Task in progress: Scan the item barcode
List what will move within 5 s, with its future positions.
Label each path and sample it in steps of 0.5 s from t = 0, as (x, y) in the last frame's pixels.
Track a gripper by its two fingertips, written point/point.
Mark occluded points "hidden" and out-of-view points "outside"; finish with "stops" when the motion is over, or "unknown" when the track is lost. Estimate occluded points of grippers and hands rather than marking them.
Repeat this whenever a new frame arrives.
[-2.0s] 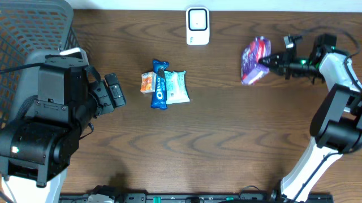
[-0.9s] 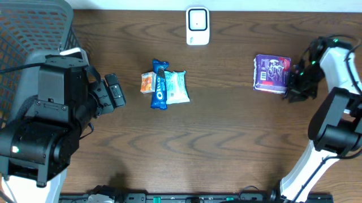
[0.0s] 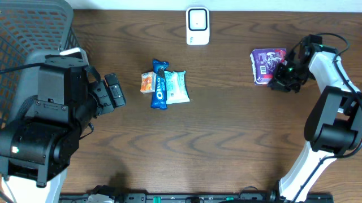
mint green wipes packet: (176, 87) (176, 87) (176, 87) (177, 86) (190, 84) (206, 80) (222, 77) (226, 76) (226, 76) hidden (226, 76)
blue Oreo pack: (159, 84) (159, 84) (159, 84) (159, 84) (159, 84) (159, 84) (159, 84) (159, 84) (160, 83) (191, 80) (200, 79)
right gripper: (268, 85)/(272, 89) (236, 61)/(242, 65) (174, 76)/(179, 81) (176, 82)/(179, 85) (183, 78)/(187, 81) (192, 71)/(196, 75) (201, 63)/(206, 68) (170, 76)/(174, 82) (160, 82)/(164, 86) (191, 76)/(195, 80) (199, 77)/(204, 78)

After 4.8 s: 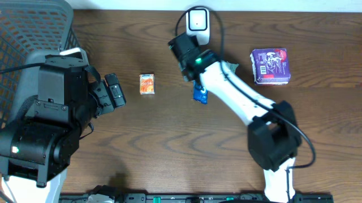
blue Oreo pack: (200, 79) (200, 79) (202, 79) (204, 77) (204, 74) (173, 82) (169, 84) (170, 84) (169, 84) (181, 79) (198, 76)
right gripper: (199, 76)/(204, 79) (199, 77)/(204, 76) (201, 77)/(205, 75) (203, 76)/(207, 74) (202, 75)/(206, 73) (167, 79)/(172, 81) (190, 77)/(194, 80) (179, 79)/(185, 82) (173, 81)/(177, 83) (184, 76)/(187, 79) (201, 71)/(203, 74)

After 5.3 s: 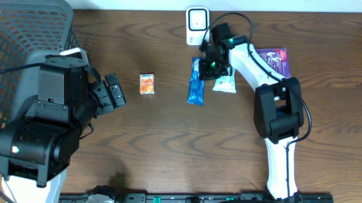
small orange packet: (147, 84) (147, 84) (147, 84) (147, 84) (144, 85) (158, 80) (173, 78) (179, 78) stops
right gripper: (199, 74)/(201, 78) (200, 61)/(203, 65) (158, 68)/(163, 73) (147, 82)/(150, 87) (144, 86)/(148, 90) (161, 80)/(163, 84) (175, 79)/(178, 82) (185, 65)/(189, 69) (243, 50)/(245, 59) (276, 60)/(281, 68) (278, 74)/(287, 77)

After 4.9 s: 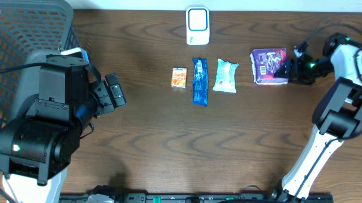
purple and red package: (270, 67) (288, 60) (284, 60) (268, 63) (258, 65) (256, 64) (236, 29) (198, 21) (234, 14) (326, 45) (354, 77)
right gripper: (274, 76)/(284, 78) (294, 67)/(298, 70) (278, 62)/(282, 65) (262, 44)/(264, 54) (254, 44)/(256, 54) (259, 69)/(263, 72) (241, 35)/(246, 39) (202, 27)/(205, 34) (238, 21)/(241, 27) (325, 48)/(329, 53) (338, 57)/(346, 62)

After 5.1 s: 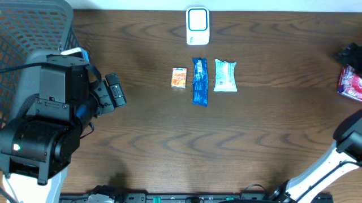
mint green wipes packet: (225, 76) (225, 76) (225, 76) (223, 76) (229, 75) (243, 72) (263, 78) (263, 78) (252, 76) (241, 74) (230, 72)
right gripper: (336, 57)/(345, 62) (244, 49)/(252, 54) (229, 66)/(235, 70) (226, 71)/(231, 75) (229, 68)/(233, 72) (242, 65)/(243, 70) (249, 63)/(242, 77) (253, 61)/(245, 76) (244, 61)/(241, 72) (235, 62)/(236, 68) (227, 62)/(231, 65)

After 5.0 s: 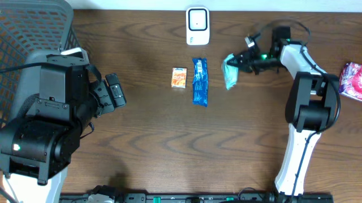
mint green wipes packet: (230, 72) (234, 79) (234, 79) (230, 80) (219, 34) (209, 21) (262, 34) (322, 63) (330, 76) stops
right gripper: (227, 62)/(231, 65) (253, 62)/(262, 68) (231, 67)/(238, 69) (228, 76)/(232, 78) (218, 29)/(222, 33) (208, 18)/(213, 24) (258, 30)/(263, 35) (312, 52)/(318, 56) (308, 60)/(316, 63) (266, 72)/(274, 75) (224, 84)/(231, 86)

